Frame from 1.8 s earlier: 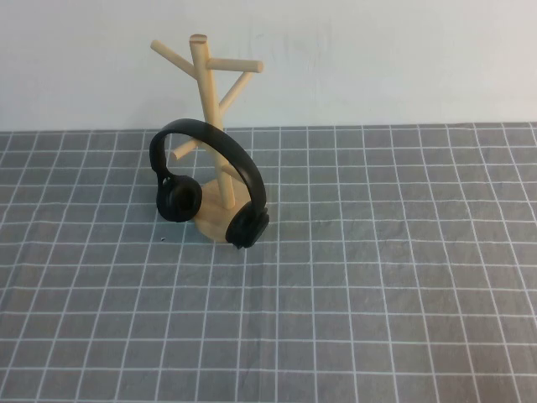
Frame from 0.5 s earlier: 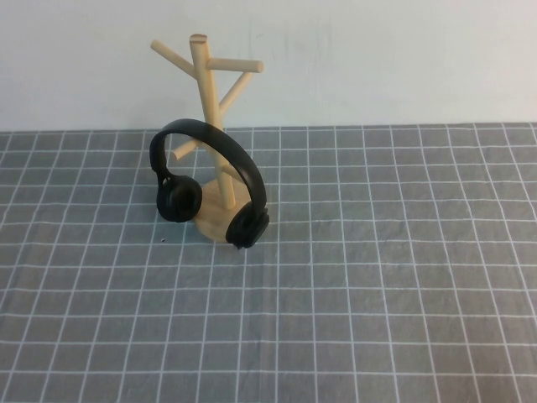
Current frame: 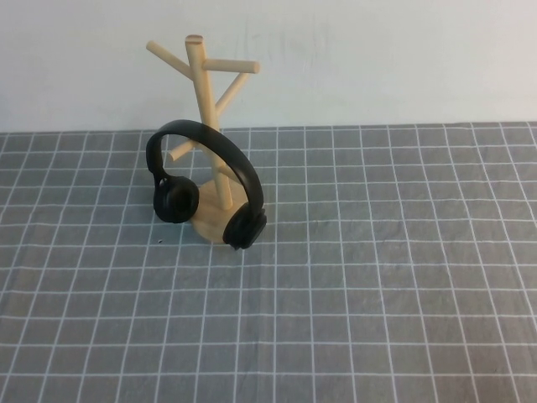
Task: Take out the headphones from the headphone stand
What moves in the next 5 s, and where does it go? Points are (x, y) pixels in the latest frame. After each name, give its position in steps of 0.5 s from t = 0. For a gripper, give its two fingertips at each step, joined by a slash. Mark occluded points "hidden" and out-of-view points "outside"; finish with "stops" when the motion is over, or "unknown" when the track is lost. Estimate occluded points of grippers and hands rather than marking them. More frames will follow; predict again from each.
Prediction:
black headphones: (210, 184) (210, 184) (210, 184) (210, 184) (208, 184) (209, 184) (213, 183) (212, 184) (210, 185) (223, 200) (232, 198)
robot's left gripper: outside (70, 267)/(70, 267) (145, 131)/(145, 131) (223, 131)/(231, 154) (217, 133)/(215, 168) (218, 119)/(215, 153) (225, 112)/(223, 146) (237, 134)/(234, 167) (232, 127)/(233, 160) (235, 135)/(235, 146) (239, 129)/(239, 135)

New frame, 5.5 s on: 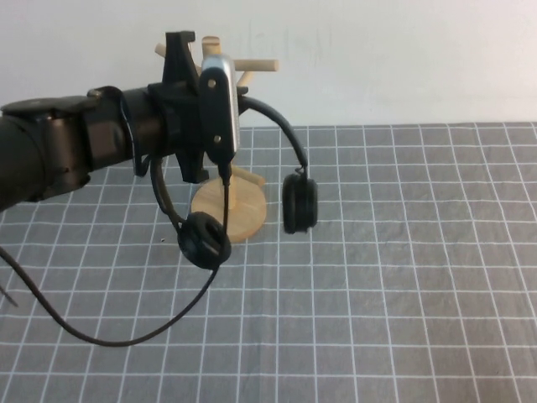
black headphones: (236, 181) (294, 156) (362, 185) (362, 214) (362, 244) (347, 272) (331, 296) (325, 300) stops
robot's left gripper: (241, 92)/(242, 99) (252, 60)/(257, 67) (280, 104)/(286, 109) (307, 157)/(313, 161) (297, 187)/(302, 190) (281, 229)/(286, 232) (275, 247)/(283, 252) (270, 182)/(293, 194) (239, 121)/(240, 121) (154, 147)/(155, 148) (118, 185)/(118, 185)

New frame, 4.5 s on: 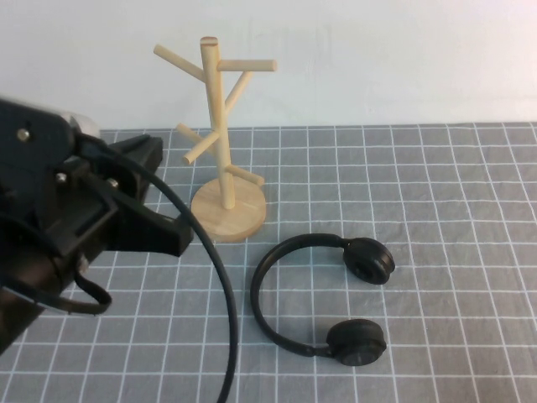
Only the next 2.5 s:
robot's left gripper: (154, 147)/(155, 148) (118, 185)/(118, 185) (30, 205)/(30, 205) outside outside outside

